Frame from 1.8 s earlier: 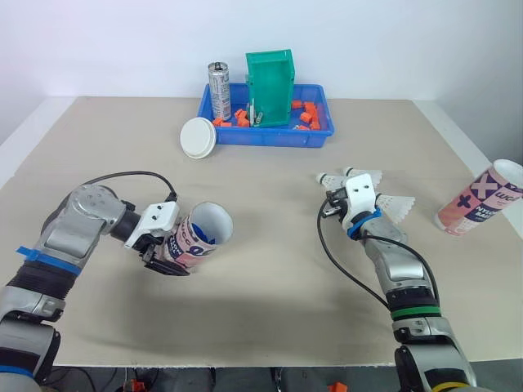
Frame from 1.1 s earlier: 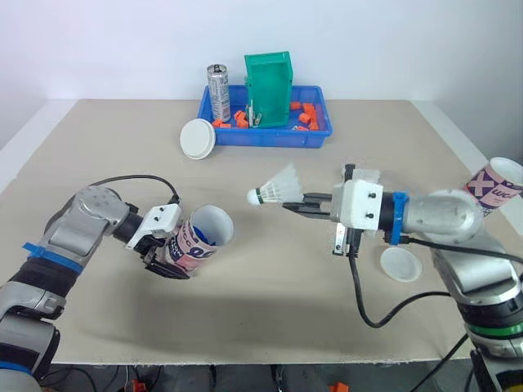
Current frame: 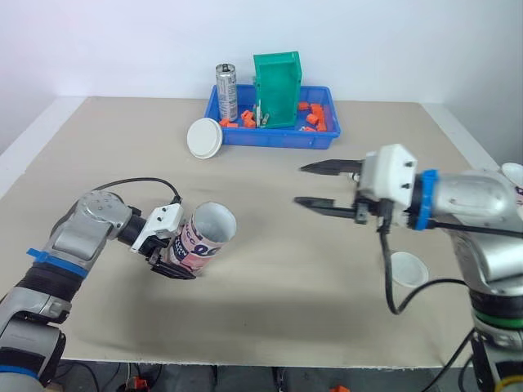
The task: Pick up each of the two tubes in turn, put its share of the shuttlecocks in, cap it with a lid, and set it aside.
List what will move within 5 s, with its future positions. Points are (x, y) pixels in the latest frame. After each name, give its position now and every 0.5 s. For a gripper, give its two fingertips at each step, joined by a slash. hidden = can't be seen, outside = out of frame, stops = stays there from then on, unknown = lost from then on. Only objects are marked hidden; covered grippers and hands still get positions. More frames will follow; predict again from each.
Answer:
white shuttlecock: hidden (395, 207) (395, 207) (379, 187) (363, 168) (316, 185) (262, 211) (208, 237) stops
right gripper: (293, 199)/(298, 169) (402, 215)/(424, 203) (391, 225)/(410, 215) (376, 205)/(389, 198) (362, 185)/(369, 181) (344, 190)/(353, 178) (327, 201)/(338, 179) (309, 212)/(323, 179) (335, 204)/(355, 183) (356, 196)/(378, 186) (356, 189)/(368, 185)

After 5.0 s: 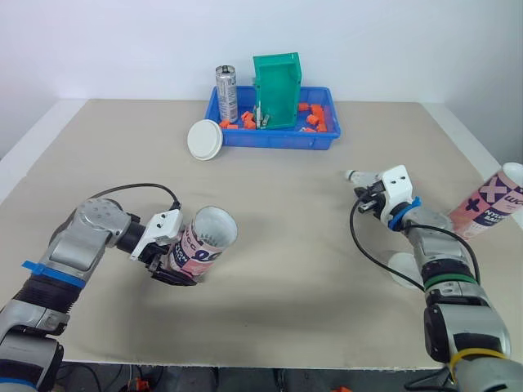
pink shuttlecock tube: (203, 243) (203, 243) (203, 243) (203, 243) (204, 243) (203, 242) (203, 243) (206, 241) (234, 220) (248, 234) (263, 247)
white shuttlecock: (366, 180) (306, 195) (246, 209) (226, 222) (215, 228) (213, 227) hidden (216, 227) (235, 202) (249, 217) (264, 233)
left gripper: (197, 284)/(200, 250) (198, 284)/(201, 249) (199, 283)/(201, 249) (199, 283)/(202, 249) (201, 283)/(203, 248) (200, 282)/(203, 248) (201, 282)/(203, 248) (203, 283)/(205, 248) (250, 261)/(244, 232) (265, 272)/(259, 243) (280, 283)/(274, 254)
right gripper: (356, 189)/(368, 185) (306, 207)/(314, 199) (257, 224)/(261, 214) (249, 247)/(234, 215) (241, 223)/(235, 208) (219, 236)/(216, 231) (204, 250)/(201, 245) (238, 208)/(235, 203) (326, 222)/(324, 201) (361, 242)/(360, 218) (396, 261)/(395, 235)

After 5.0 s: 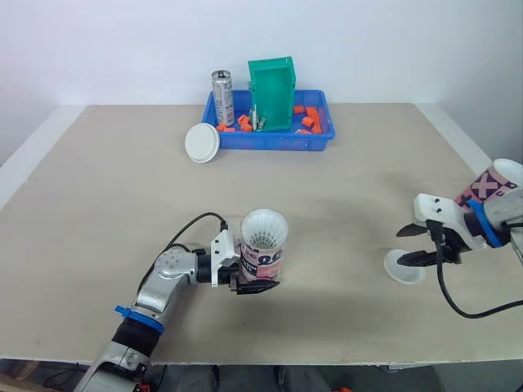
translucent white round lid: (404, 266) (396, 260) (388, 254) (311, 228) (272, 216) (267, 217) (266, 220) (265, 222) (267, 226) (263, 225) (260, 223)
left gripper: (280, 283)/(274, 254) (278, 285)/(272, 256) (275, 287)/(270, 257) (273, 283)/(269, 253) (272, 281)/(268, 252) stops
right gripper: (396, 261)/(395, 235) (388, 251)/(388, 236) (380, 241)/(381, 236) (297, 212)/(296, 206) (256, 202)/(253, 196) (250, 205)/(247, 199) (249, 207)/(246, 201) (248, 209)/(245, 203) (250, 215)/(246, 209) (253, 225)/(233, 203) (251, 224)/(241, 212)

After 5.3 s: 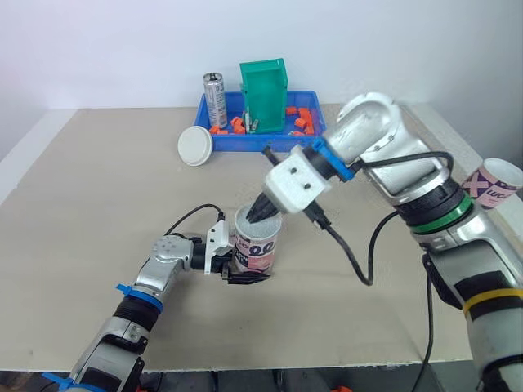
pink shuttlecock tube: (257, 239) (254, 239) (251, 239) (248, 238) (248, 237) (248, 235) (248, 236) (248, 240) (247, 239) (246, 237) (262, 233)
translucent white round lid: (258, 221) (255, 220) (252, 220) (249, 219) (249, 218) (248, 217) (248, 218) (248, 222) (247, 220) (246, 218) (264, 214)
left gripper: (270, 276)/(266, 247) (267, 277)/(263, 247) (264, 277)/(261, 247) (261, 278)/(258, 247) (261, 276)/(259, 246) (260, 275)/(260, 244) (259, 275)/(260, 244) (258, 279)/(259, 247) (257, 280)/(258, 248) (256, 281)/(257, 249) (251, 282)/(251, 249)
right gripper: (250, 223)/(246, 218) (266, 228)/(264, 209) (282, 234)/(283, 201) (298, 239)/(302, 192) (298, 240)/(303, 193) (298, 240)/(304, 195) (291, 246)/(298, 202) (274, 261)/(281, 217) (257, 269)/(264, 225) (242, 267)/(250, 226) (248, 258)/(258, 224)

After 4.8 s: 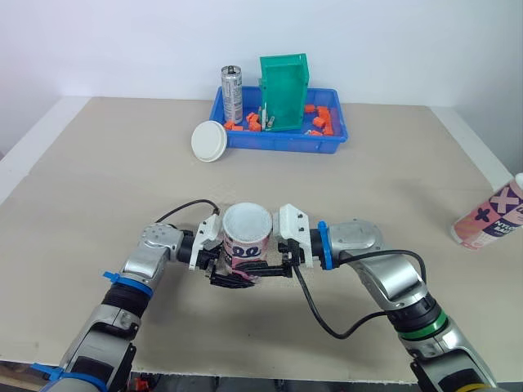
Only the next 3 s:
pink shuttlecock tube: (247, 241) (285, 221) (333, 199) (406, 173) (420, 171) (421, 171) (414, 169)
translucent white round lid: (248, 222) (290, 201) (342, 177) (420, 148) (439, 147) (440, 146) (432, 143)
left gripper: (255, 284)/(257, 252) (245, 278)/(243, 244) (239, 265)/(234, 230) (247, 232)/(237, 196) (244, 226)/(232, 192) (239, 230)/(226, 198) (212, 240)/(194, 216)
right gripper: (235, 267)/(243, 231) (269, 245)/(281, 213) (313, 218)/(331, 193) (385, 181)/(411, 168) (395, 184)/(423, 171) (380, 209)/(416, 193) (349, 241)/(369, 217)

